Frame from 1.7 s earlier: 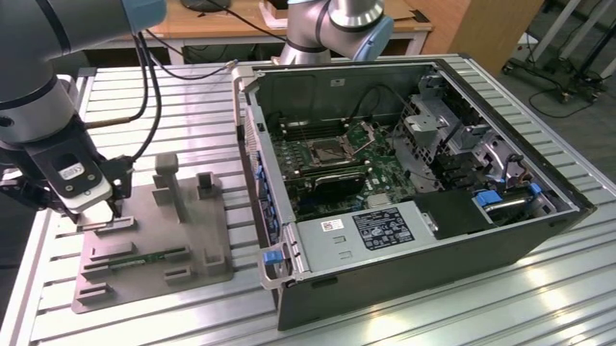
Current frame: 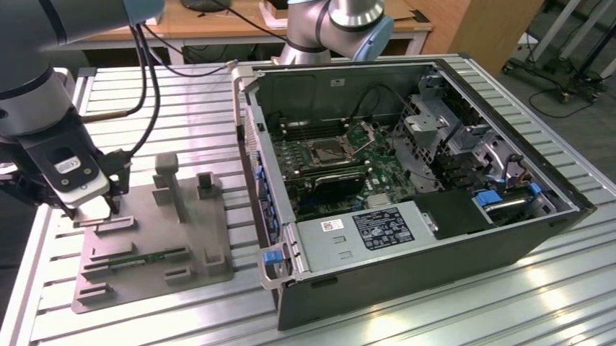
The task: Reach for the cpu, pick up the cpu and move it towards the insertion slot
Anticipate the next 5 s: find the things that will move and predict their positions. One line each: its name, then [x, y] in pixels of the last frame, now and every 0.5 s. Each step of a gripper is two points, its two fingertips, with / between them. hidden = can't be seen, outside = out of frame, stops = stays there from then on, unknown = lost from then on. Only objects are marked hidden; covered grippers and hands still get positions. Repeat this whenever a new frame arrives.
silver square CPU: [91, 210] [91, 208] [90, 207] [88, 205] [88, 204] [87, 203] [86, 202] [86, 201] stops
gripper: [114, 207]/[78, 212] [113, 206]/[77, 211] [113, 204]/[76, 210] [112, 203]/[75, 208] [111, 202]/[74, 207] [110, 201]/[73, 206] [110, 199]/[72, 205] stops

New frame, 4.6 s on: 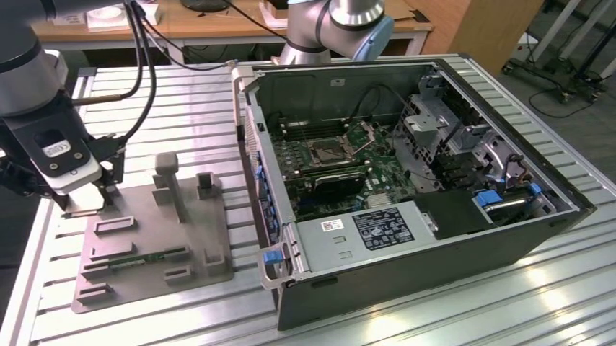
silver square CPU: [84, 199] [83, 198] [82, 196] [81, 194] [79, 192] [78, 190] [76, 188] [75, 186] [74, 185] stops
gripper: [108, 197]/[71, 202] [108, 196]/[70, 201] [107, 194]/[69, 199] [106, 193]/[67, 198] [105, 191]/[66, 196] [104, 189]/[65, 194] [103, 187]/[64, 192] [102, 186]/[62, 190] [101, 184]/[61, 189] stops

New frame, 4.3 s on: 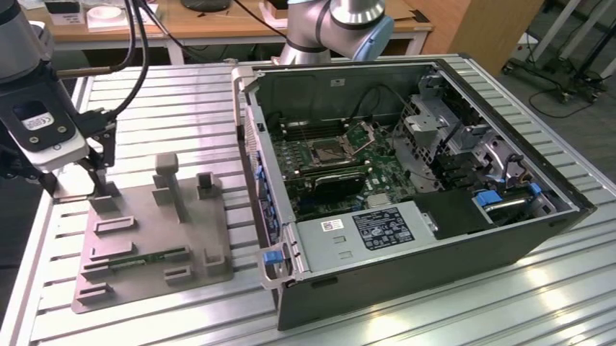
silver square CPU: [73, 184] [72, 182] [71, 181] [70, 180] [69, 178] [68, 176] [66, 174] [66, 173] [65, 171] stops
gripper: [100, 183]/[60, 188] [99, 181]/[59, 186] [98, 180]/[58, 185] [98, 178]/[57, 183] [97, 177]/[56, 182] [96, 175]/[55, 180] [95, 174]/[53, 178] [94, 172]/[52, 177] [93, 170]/[51, 175] stops

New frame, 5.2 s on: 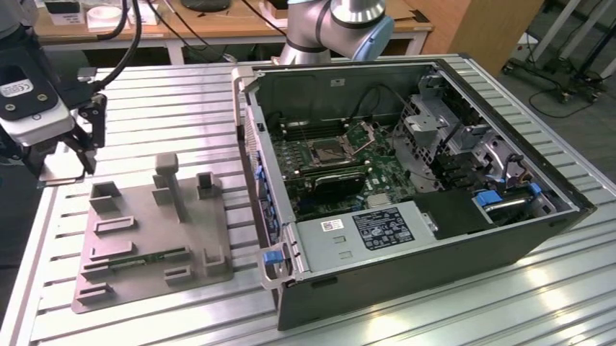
silver square CPU: [62, 167] [60, 165] [59, 164] [58, 161] [56, 160] [54, 158] [53, 156] [52, 154] [51, 153] [49, 151] [48, 148]
gripper: [91, 166]/[48, 171] [90, 164]/[47, 169] [89, 163]/[45, 167] [88, 161]/[44, 165] [87, 159]/[43, 163] [86, 157]/[41, 162] [85, 155]/[40, 160] [84, 154]/[38, 158] [83, 152]/[37, 156] stops

